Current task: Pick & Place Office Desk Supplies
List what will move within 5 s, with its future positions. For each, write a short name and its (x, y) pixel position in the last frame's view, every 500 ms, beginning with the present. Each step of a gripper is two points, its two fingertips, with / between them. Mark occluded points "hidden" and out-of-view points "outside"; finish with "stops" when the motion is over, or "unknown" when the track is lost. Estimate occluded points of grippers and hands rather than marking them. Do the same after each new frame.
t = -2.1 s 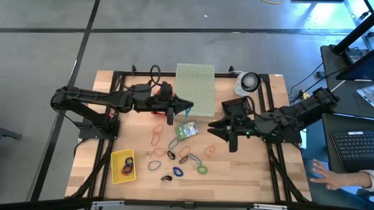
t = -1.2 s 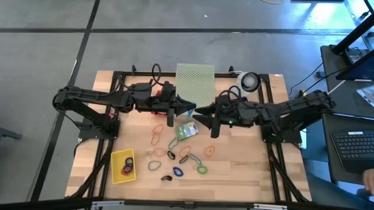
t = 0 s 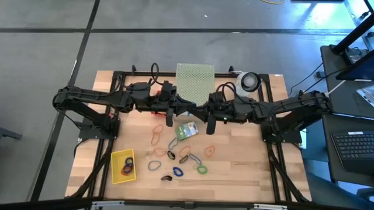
light blue rubber band: (191, 110) (193, 107) (201, 105) (225, 102) (230, 108) (232, 108) (234, 109) (234, 110) (234, 110) (234, 110) hidden
robot's left gripper: (196, 106)/(196, 106) (196, 100)/(196, 104) (195, 98)/(193, 103) (179, 108)/(180, 113) (175, 114)/(176, 119) (177, 121)/(178, 126) stops
robot's right gripper: (188, 109)/(188, 109) (191, 107)/(191, 107) (196, 106)/(196, 106) (228, 108)/(228, 108) (233, 114)/(233, 114) (234, 111)/(234, 111) (234, 112)/(234, 112) (231, 113)/(235, 110) (233, 109)/(239, 106) (235, 110)/(240, 107) (229, 116)/(231, 112)

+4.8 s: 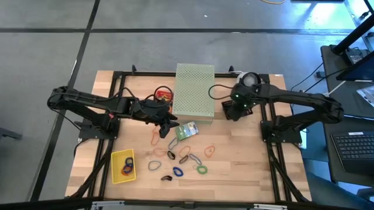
robot's left gripper: (178, 119)/(179, 124) (177, 119)/(179, 124) (176, 119)/(178, 124) (175, 119)/(178, 124) (175, 125)/(177, 130) stops
robot's right gripper: (232, 112)/(235, 108) (222, 129)/(224, 124) (216, 145)/(219, 140) (214, 152)/(218, 148) (213, 148)/(217, 145) (212, 150)/(216, 146) (212, 152)/(216, 148) (213, 151)/(214, 150) (213, 153)/(213, 153) (216, 156)/(216, 156) (223, 141)/(223, 141)

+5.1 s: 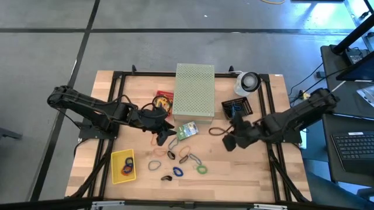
robot's left gripper: (174, 128)/(176, 133) (174, 130)/(176, 134) (177, 126)/(178, 131) (178, 116)/(179, 121) (178, 110)/(180, 115) stops
robot's right gripper: (225, 137)/(225, 137) (231, 119)/(231, 119) (233, 107)/(233, 107) (233, 105)/(233, 105) (236, 106)/(236, 106) (239, 102)/(239, 102) (238, 101)/(238, 101) (238, 105)/(238, 104) (234, 109)/(236, 107) (237, 107)/(241, 104) (234, 112)/(237, 110)

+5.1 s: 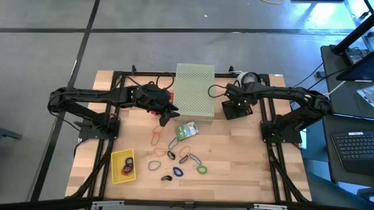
robot's left gripper: (178, 110)/(180, 115) (178, 111)/(180, 116) (178, 113)/(179, 118) (174, 117)/(174, 122) (173, 119)/(172, 124) (163, 130)/(162, 136) (161, 138)/(159, 143) stops
robot's right gripper: (235, 114)/(238, 112) (231, 111)/(234, 110) (232, 119)/(234, 118) (222, 145)/(223, 144) (210, 159)/(210, 157) (203, 171)/(204, 170) (201, 173)/(204, 168) (203, 170)/(205, 166) (203, 170)/(205, 167) (205, 168)/(205, 167) (208, 169)/(208, 169)

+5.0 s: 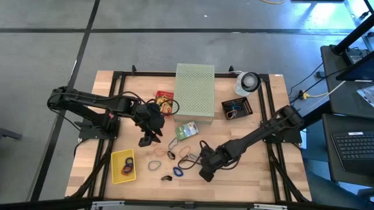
green hair tie: hidden (201, 143) (204, 127) (210, 123) (211, 122) (210, 120) (209, 118) (209, 118) (199, 121) (176, 129) (139, 151)
robot's left gripper: (162, 137)/(160, 142) (176, 135)/(174, 141) (196, 125)/(197, 126) (207, 119)/(207, 117) (206, 112)/(205, 111) (206, 117)/(205, 116) (207, 118)/(207, 118) (207, 119)/(207, 119) (205, 125)/(205, 125) (177, 126)/(177, 126) (139, 148)/(139, 148)
robot's right gripper: (208, 169)/(208, 169) (203, 150)/(203, 150) (207, 127)/(207, 127) (212, 122)/(212, 122) (214, 121)/(214, 121) (213, 119)/(213, 119) (211, 117)/(211, 117) (211, 118)/(211, 117) (210, 120)/(213, 114) (215, 117)/(217, 111) (216, 111)/(218, 106)

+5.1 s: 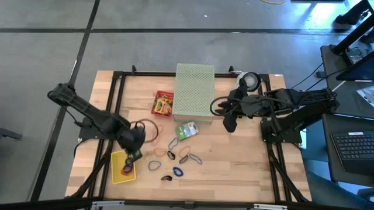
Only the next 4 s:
green hair tie: (131, 156) hidden hidden hidden hidden hidden (129, 171) stops
robot's left gripper: (134, 152)/(134, 152) (126, 162)/(126, 162) (126, 168)/(126, 168) (127, 169)/(127, 169) (122, 170)/(123, 177) (127, 162)/(129, 170) (153, 130)/(156, 137) (159, 129)/(162, 135) (161, 130)/(163, 135)

